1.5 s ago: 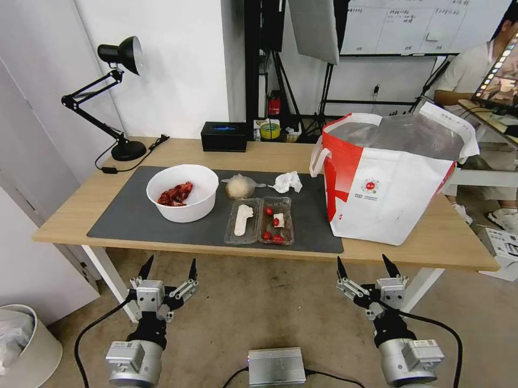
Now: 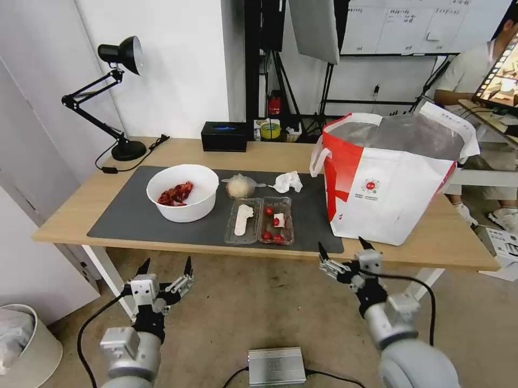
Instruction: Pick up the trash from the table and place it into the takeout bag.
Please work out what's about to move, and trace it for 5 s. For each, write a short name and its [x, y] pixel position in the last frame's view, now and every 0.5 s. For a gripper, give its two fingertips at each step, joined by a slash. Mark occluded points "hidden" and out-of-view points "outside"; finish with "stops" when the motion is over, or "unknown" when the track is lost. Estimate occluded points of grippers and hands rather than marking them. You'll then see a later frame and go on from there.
robot's left gripper: [148, 262]/[190, 258] [149, 252]/[188, 240] [162, 251]/[196, 235] [195, 255]/[216, 232] [222, 257]/[236, 231] [242, 256]/[256, 231] [245, 255]/[260, 230] [243, 253]/[258, 228] [244, 253]/[258, 228] [246, 250]/[260, 225] [246, 248]/[261, 224]
robot's right gripper: [358, 238]/[319, 244] [349, 232]/[312, 243] [348, 203]/[309, 214] [349, 204]/[310, 215] [349, 208]/[310, 219] [353, 215]/[314, 226] [357, 220]/[318, 231] [359, 220]/[320, 230] [359, 220]/[320, 230] [361, 220]/[321, 230] [365, 218]/[326, 229]

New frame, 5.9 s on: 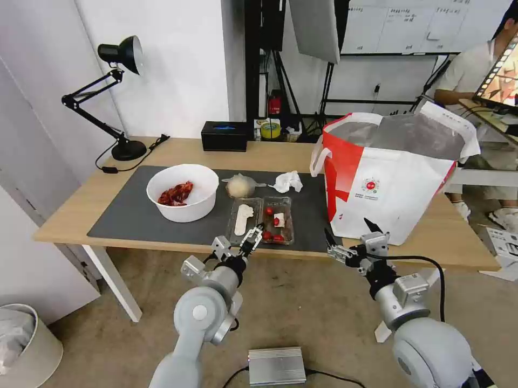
clear plastic clamshell box with tomatoes: [260, 221] [260, 221] [260, 221] [260, 220] [260, 219] [262, 218] [265, 217] [268, 216] [273, 216] [275, 217] [277, 219]
robot's left gripper: [250, 248]/[264, 223] [247, 246]/[261, 221] [245, 244]/[258, 218] [242, 239]/[253, 213] [241, 235]/[252, 210] [241, 232]/[253, 207] [244, 229]/[255, 204] [245, 227]/[256, 201] [250, 227]/[261, 202] [260, 229]/[271, 204] [254, 225]/[271, 203]

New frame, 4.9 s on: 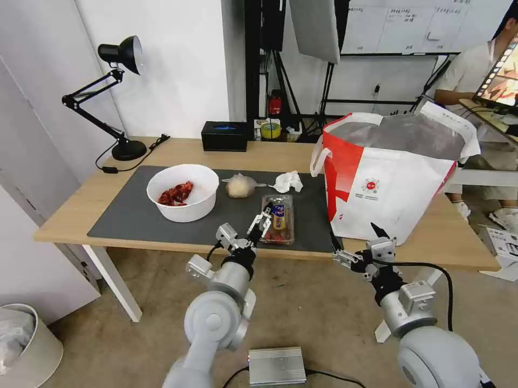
robot's left gripper: [257, 227]/[271, 203] [254, 212]/[272, 208] [267, 212]/[268, 212] [269, 219]/[269, 219] [275, 220]/[275, 220] [278, 218]/[278, 218] [277, 224]/[277, 224] [276, 225]/[276, 225] [276, 227]/[276, 227] [281, 230]/[281, 230] [282, 228]/[282, 228]
robot's right gripper: [373, 226]/[332, 235] [373, 227]/[332, 236] [376, 228]/[335, 235] [369, 229]/[329, 235] [368, 230]/[329, 236] [370, 229]/[331, 235] [357, 229]/[322, 229] [342, 228]/[314, 217] [330, 220]/[307, 204] [320, 217]/[298, 201] [318, 218]/[296, 201]

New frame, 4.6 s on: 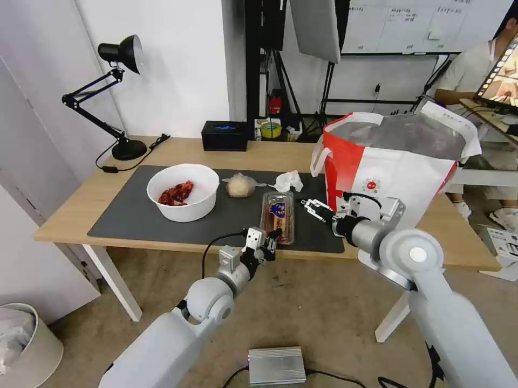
robot's right gripper: [320, 217]/[297, 201] [316, 217]/[293, 201] [309, 219]/[286, 203] [308, 218]/[285, 202] [300, 213]/[278, 197] [298, 215]/[276, 198] [295, 216]/[273, 200] [291, 216]/[269, 200] [290, 217]/[268, 201] [288, 215]/[266, 199] [282, 212]/[270, 204]

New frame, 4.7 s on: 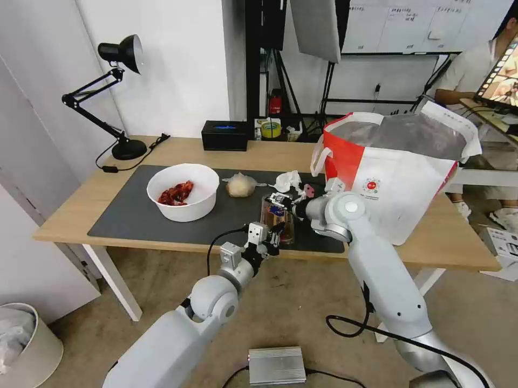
clear plastic clamshell box with tomatoes: [277, 219] [275, 219] [274, 219] [272, 219] [270, 220] [272, 210] [288, 178] [311, 136] [339, 108] [365, 110] [392, 112]
robot's left gripper: [284, 223]/[284, 223] [285, 223]/[285, 223] [284, 222]/[284, 222] [278, 216]/[278, 216] [241, 215]/[245, 216] [210, 223]/[232, 224] [197, 228]/[230, 229] [190, 232]/[224, 232] [185, 233]/[219, 233] [187, 233]/[221, 233] [190, 233]/[223, 233]
robot's right gripper: [286, 214]/[267, 200] [282, 211]/[275, 206] [282, 211]/[282, 211] [282, 210]/[281, 210] [279, 210]/[279, 210] [280, 201]/[280, 201] [296, 163]/[296, 163] [321, 116]/[321, 116] [362, 76]/[362, 76] [412, 72]/[412, 72] [424, 88]/[424, 88]

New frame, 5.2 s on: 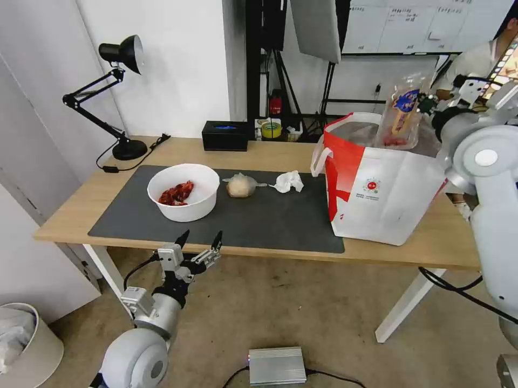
clear plastic clamshell box with tomatoes: [402, 113] [398, 126] hidden hidden hidden hidden hidden hidden hidden hidden hidden
robot's left gripper: [187, 233]/[221, 233] [187, 233]/[221, 233] [185, 233]/[219, 233] [181, 229]/[215, 230] [160, 222]/[198, 226] [154, 230]/[191, 234] [158, 241]/[194, 245] [162, 247]/[197, 252] [164, 249]/[198, 254] [168, 246]/[202, 251] [175, 247]/[209, 253]
robot's right gripper: [422, 96]/[421, 96] [411, 114]/[411, 114] [413, 122]/[401, 116] [411, 113]/[382, 99] [376, 117]/[336, 131] [354, 196]/[319, 211] [358, 230]/[323, 236] [359, 242]/[323, 246] [356, 243]/[321, 247] [337, 223]/[303, 228] [323, 194]/[291, 198]

